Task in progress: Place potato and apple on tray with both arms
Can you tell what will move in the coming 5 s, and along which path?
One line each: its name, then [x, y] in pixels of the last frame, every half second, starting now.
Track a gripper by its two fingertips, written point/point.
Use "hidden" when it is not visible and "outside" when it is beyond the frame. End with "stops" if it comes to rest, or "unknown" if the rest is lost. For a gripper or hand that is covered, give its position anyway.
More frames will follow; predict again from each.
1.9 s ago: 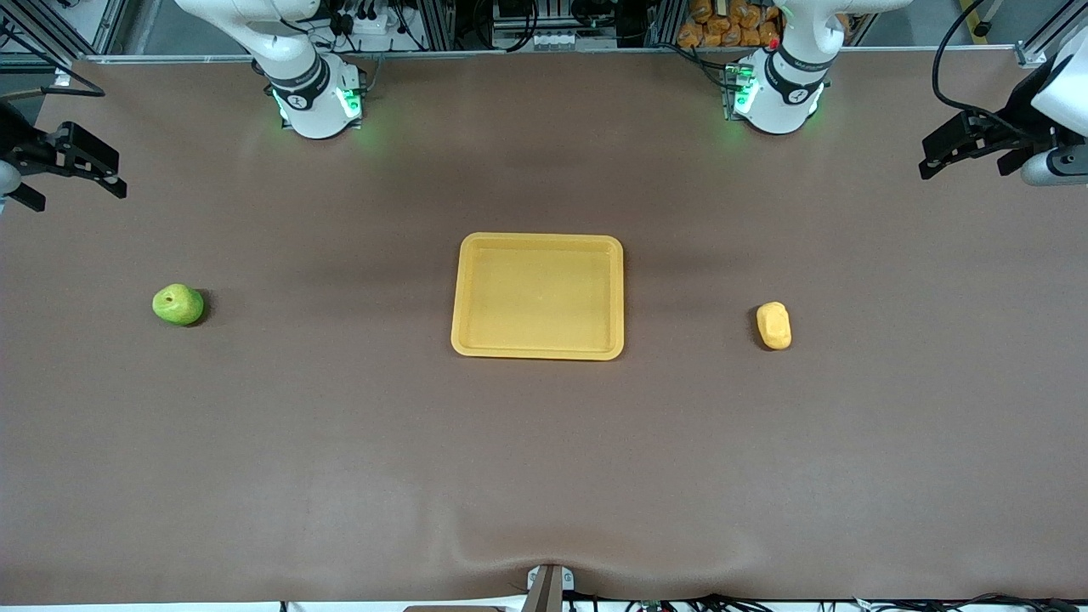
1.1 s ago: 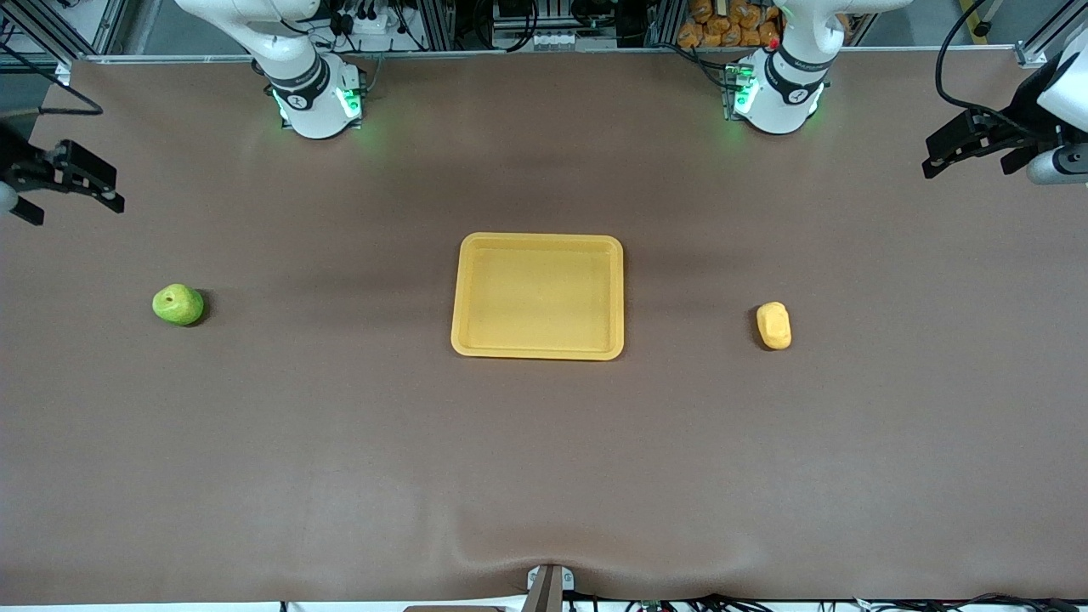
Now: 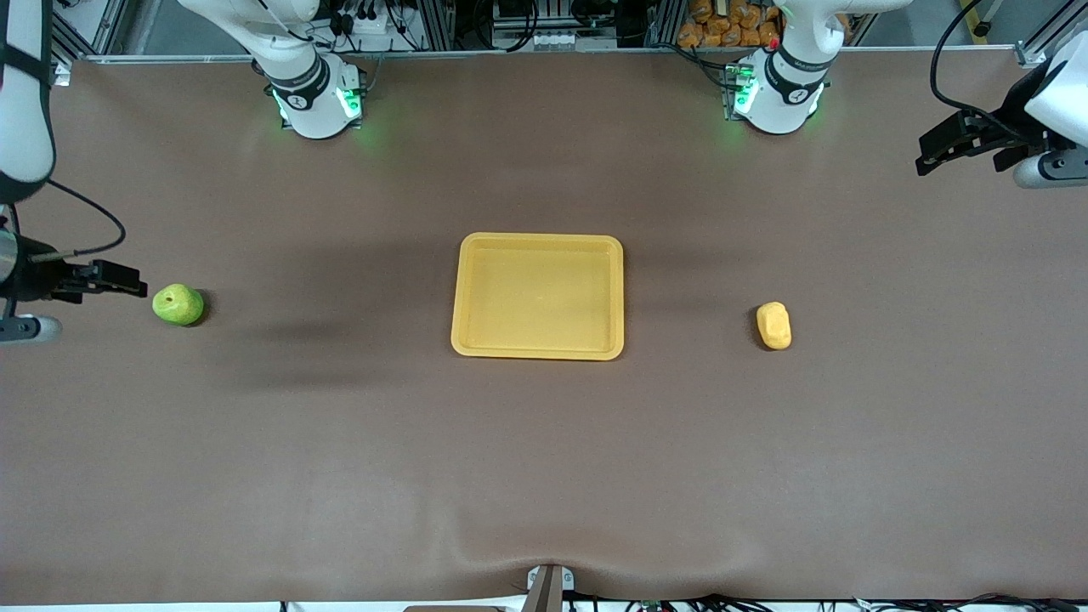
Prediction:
green apple: [179, 304] [179, 304] [179, 304] [179, 304] [179, 304] [179, 304] [178, 304] [177, 304] [167, 306] [154, 312] [148, 317]
robot's left gripper: [926, 175]/[1000, 170] [908, 187]/[980, 183] [885, 208]/[952, 205] [861, 229]/[923, 224] [826, 248]/[883, 242] [810, 268]/[864, 263] [792, 297]/[842, 292] [777, 319]/[823, 314] [768, 328]/[810, 323] [761, 333]/[800, 327] [762, 332]/[791, 328]
robot's right gripper: [84, 297]/[144, 292] [91, 308]/[145, 307] [98, 314]/[148, 316] [112, 316]/[158, 319] [129, 313]/[172, 317] [148, 306]/[188, 311] [153, 301]/[193, 307] [161, 299]/[195, 303] [151, 301]/[186, 301] [133, 311]/[169, 309] [129, 314]/[166, 310]

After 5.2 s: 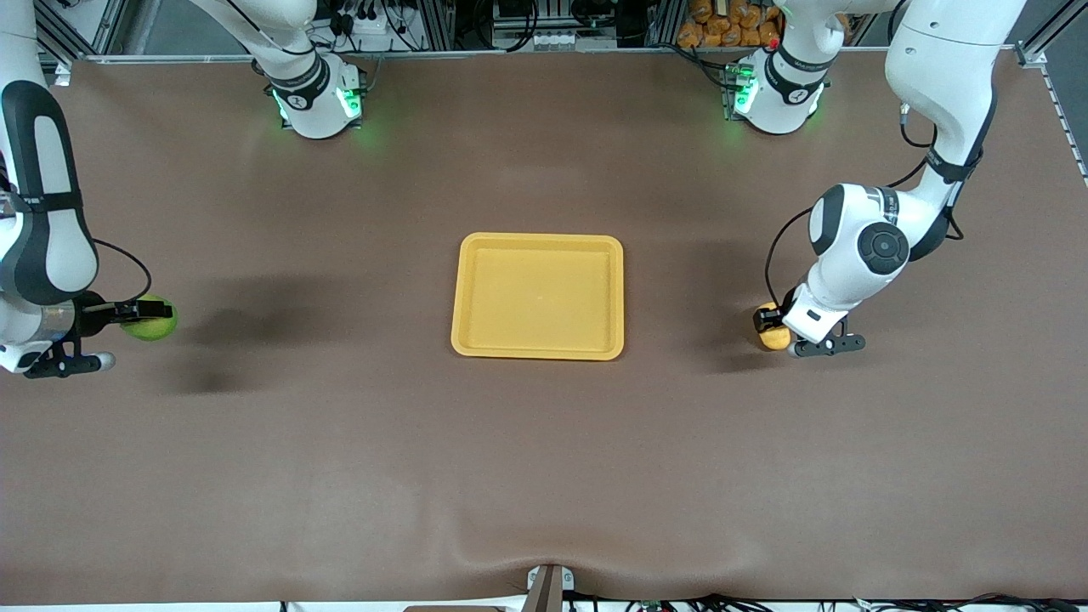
green apple: [148, 318] [158, 320] [193, 315] [224, 311] [254, 307] [296, 300] [325, 297] [348, 294] [380, 286] [411, 282] [440, 282]
yellow potato: [773, 326] [772, 330] [763, 331] [732, 323] [685, 311] [630, 295] [595, 294] stops
robot's left gripper: [763, 332]/[788, 328] [761, 335]/[785, 332] [753, 337]/[778, 335] [729, 330]/[756, 329] [670, 312]/[698, 314] [620, 301]/[647, 303] [582, 295]/[607, 295] [585, 302]/[610, 302] [587, 303]/[613, 303] [578, 312]/[623, 312] [613, 336]/[664, 332]
robot's right gripper: [129, 316]/[167, 312] [138, 318]/[179, 312] [177, 312]/[219, 309] [206, 309]/[247, 308] [237, 302]/[277, 305] [276, 294]/[318, 300] [309, 289]/[351, 297] [327, 286]/[368, 294] [359, 281]/[400, 290] [390, 273]/[431, 283] [421, 271]/[460, 282]

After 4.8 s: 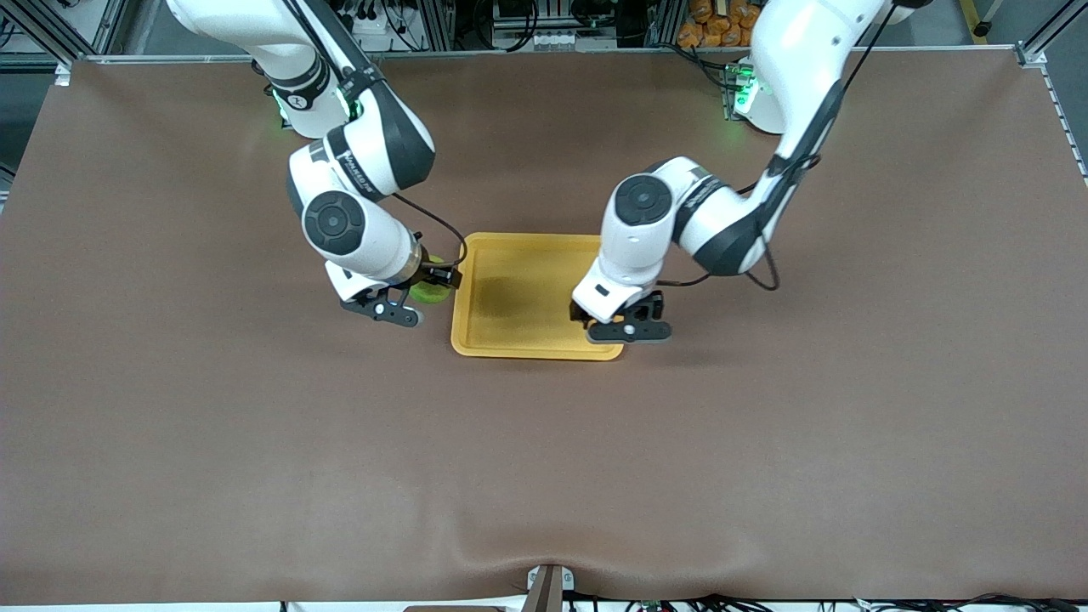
green apple: [430, 280] [459, 284] [479, 289] stops
robot's left gripper: [591, 328]/[640, 326] [654, 344]/[708, 336] [730, 325]/[790, 310] [800, 303]/[865, 286] [853, 270]/[925, 257] [908, 237]/[984, 233] [938, 196]/[1015, 194] [935, 190]/[1011, 188] [922, 180]/[999, 180] stops
robot's right gripper: [411, 271]/[450, 281] [440, 274]/[478, 284] [464, 279]/[500, 288] [472, 281]/[508, 290] [472, 282]/[507, 291] [469, 282]/[510, 294] [462, 283]/[505, 295] [446, 285]/[491, 300] [382, 293]/[434, 308] [308, 302]/[360, 322] [250, 305]/[308, 318]

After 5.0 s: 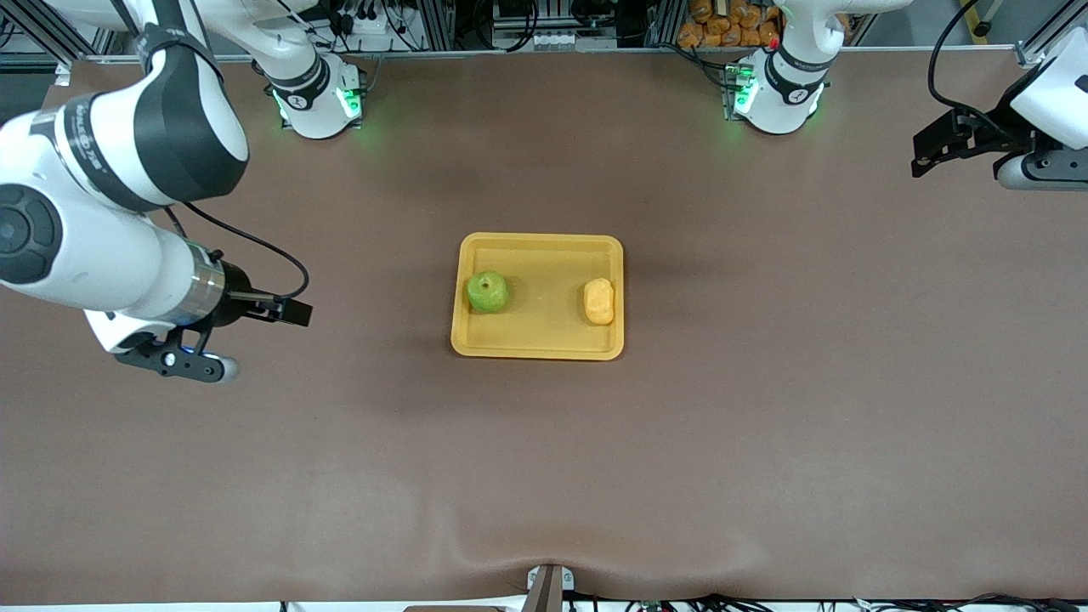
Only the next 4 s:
robot's right gripper: [246, 305]/[305, 317] [175, 301]/[243, 308] [105, 286]/[175, 291] [45, 244]/[117, 250] [53, 219]/[123, 225] [51, 217]/[122, 220] [54, 218]/[125, 218] stops

